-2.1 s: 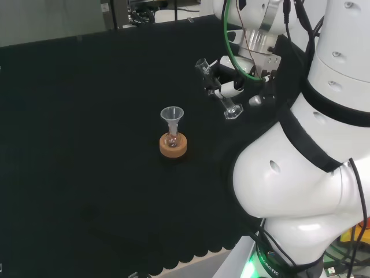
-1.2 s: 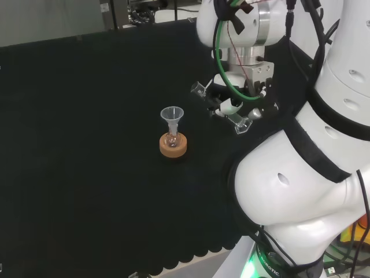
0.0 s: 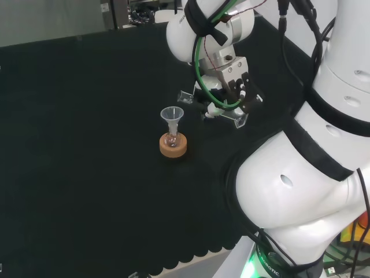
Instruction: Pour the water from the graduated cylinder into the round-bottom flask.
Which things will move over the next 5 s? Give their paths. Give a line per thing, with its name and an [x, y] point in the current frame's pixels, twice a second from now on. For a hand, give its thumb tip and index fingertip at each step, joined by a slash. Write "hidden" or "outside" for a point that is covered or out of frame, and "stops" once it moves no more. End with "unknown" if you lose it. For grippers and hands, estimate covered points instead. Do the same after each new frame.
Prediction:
clear glass graduated cylinder: [211, 108] [206, 103] [201, 97] [202, 97] [211, 106] [217, 110] [217, 107] [219, 104] [214, 104] [210, 105] [209, 105]
black and white robot hand: [204, 116]/[195, 98] [199, 111]/[191, 93] [194, 106]/[186, 88] [195, 106]/[186, 89] [204, 116]/[194, 98] [209, 120]/[200, 103] [210, 114]/[201, 100] [212, 110]/[202, 97] [207, 112]/[197, 97] [204, 113]/[193, 98] [203, 114]/[192, 99]

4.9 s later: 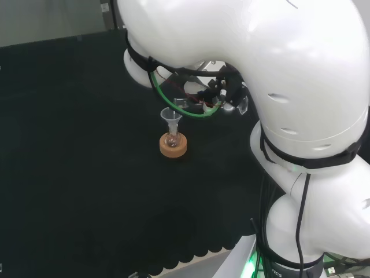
robot's hand: [209, 111] [208, 111] [208, 110] [208, 109] [210, 108] [211, 107] [213, 106] [213, 104] [209, 103] stops

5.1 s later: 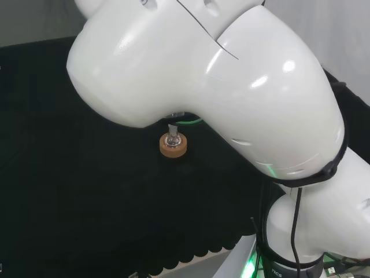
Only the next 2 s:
black and white robot hand: [204, 111]/[189, 99] [204, 111]/[189, 99] [203, 108]/[189, 95] [201, 104]/[190, 88] [199, 101]/[191, 83]

